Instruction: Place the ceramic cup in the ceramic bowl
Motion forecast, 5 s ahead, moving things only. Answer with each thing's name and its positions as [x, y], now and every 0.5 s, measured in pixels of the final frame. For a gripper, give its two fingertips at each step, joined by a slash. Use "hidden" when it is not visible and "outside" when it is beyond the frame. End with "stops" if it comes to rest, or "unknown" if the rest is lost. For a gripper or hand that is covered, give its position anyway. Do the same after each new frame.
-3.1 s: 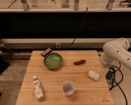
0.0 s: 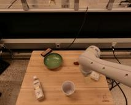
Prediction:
robot's right gripper: [87, 84]/[80, 69] [85, 88]/[76, 73] [84, 91]/[75, 76] [84, 94]/[74, 79] [84, 95]/[74, 80] [84, 99]/[73, 84] [82, 104]/[69, 89] outside/[67, 91] [80, 104]/[67, 90] [80, 104]/[67, 91] [79, 104]/[67, 91]

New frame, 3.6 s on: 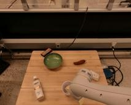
white cup: [68, 88] [68, 88] [69, 88] [70, 88] [70, 88] [71, 87] [72, 87] [72, 86] [71, 83] [70, 80] [68, 77]
robot's right gripper: outside/[66, 91] [80, 104]/[67, 90] [80, 104]/[67, 91] [78, 103]/[68, 92] [74, 99]/[71, 96] [75, 97]/[73, 94] [77, 95]/[73, 92] [77, 92]/[75, 91] [78, 90]/[77, 89] [78, 87]/[77, 86] [77, 84]/[77, 83]

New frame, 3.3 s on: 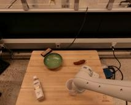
white cup: [72, 87] [71, 84] [70, 81] [69, 78] [68, 75] [67, 72] [65, 69] [64, 66] [63, 63] [62, 61] [61, 58]
robot's right gripper: [77, 94]/[74, 91] [78, 91]/[76, 89] [78, 88]/[77, 87] [78, 85]/[77, 84] [77, 81]/[76, 81] [76, 78]/[75, 77] [74, 74]/[73, 74] [70, 69]/[69, 69] [67, 66]/[66, 65] [65, 63]/[65, 62] [64, 61]/[63, 60]

